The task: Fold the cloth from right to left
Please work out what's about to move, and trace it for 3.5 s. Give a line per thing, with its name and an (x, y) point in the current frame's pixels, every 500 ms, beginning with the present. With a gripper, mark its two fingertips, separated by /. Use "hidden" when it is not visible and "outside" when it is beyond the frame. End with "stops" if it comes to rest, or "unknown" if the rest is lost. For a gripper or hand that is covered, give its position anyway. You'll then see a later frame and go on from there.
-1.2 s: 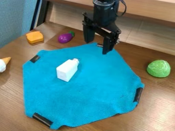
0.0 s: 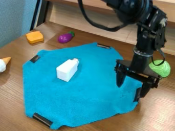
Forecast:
blue cloth with black tabs: (78, 85) (78, 85) (80, 86) (80, 86) (73, 81) (66, 78) (60, 77) (59, 77)
small white bottle: (68, 70) (68, 70) (72, 71) (75, 72) (75, 72) hidden hidden hidden
black robot gripper: (119, 87)/(141, 97) (124, 95)/(137, 102) (129, 96)/(137, 101) (127, 91)/(132, 95) (95, 62)/(99, 65) (68, 52)/(71, 54) (45, 53)/(48, 56) (39, 54)/(46, 60)

